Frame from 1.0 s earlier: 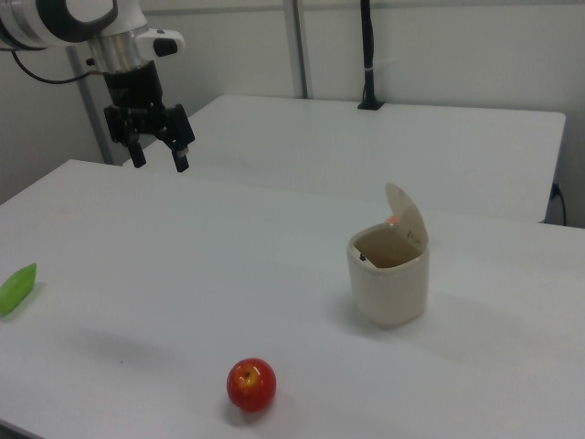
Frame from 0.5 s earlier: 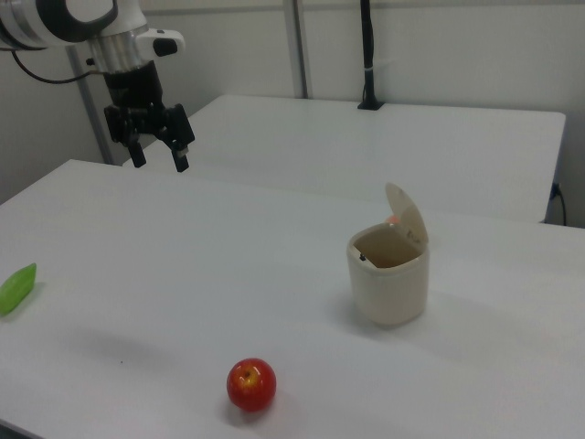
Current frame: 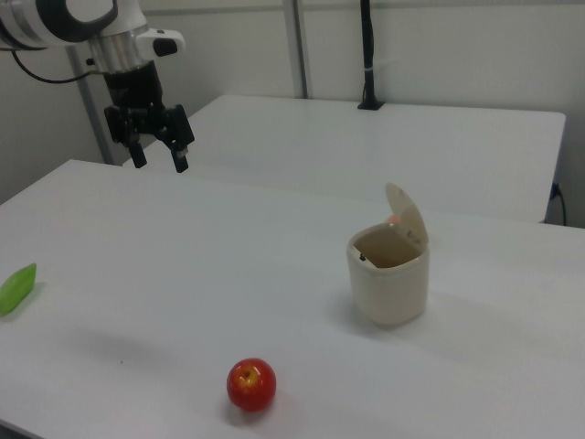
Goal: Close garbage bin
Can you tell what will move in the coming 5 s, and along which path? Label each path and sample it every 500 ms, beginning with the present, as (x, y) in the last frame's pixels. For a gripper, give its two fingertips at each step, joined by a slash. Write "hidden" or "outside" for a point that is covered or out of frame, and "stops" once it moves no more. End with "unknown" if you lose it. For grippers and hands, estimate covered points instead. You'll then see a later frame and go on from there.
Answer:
cream garbage bin lid: (408, 216) (408, 216) (408, 216) (408, 216) (408, 216) (408, 216) (408, 216) (408, 216) (403, 221) (395, 232) (391, 239)
gripper: (183, 169)/(145, 166) (174, 175)/(160, 174) (169, 175)/(168, 175) (193, 173)/(193, 173) (275, 174)/(275, 173) (342, 160)/(342, 160) (390, 154)/(389, 153) (412, 181)/(411, 181) (410, 191)/(410, 190) (386, 219)/(386, 219) (377, 240)/(377, 240)

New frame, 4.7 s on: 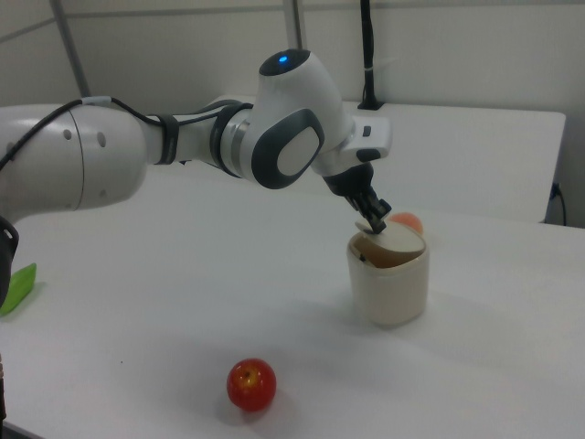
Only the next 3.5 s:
cream garbage bin lid: (392, 236) (390, 240) (389, 244) stops
gripper: (381, 228)/(381, 228) (371, 247)/(371, 247) (369, 250)/(369, 250) (369, 251)/(369, 251) (369, 249)/(369, 249) (320, 210)/(320, 210) (222, 185)/(221, 185) (166, 178)/(165, 178)

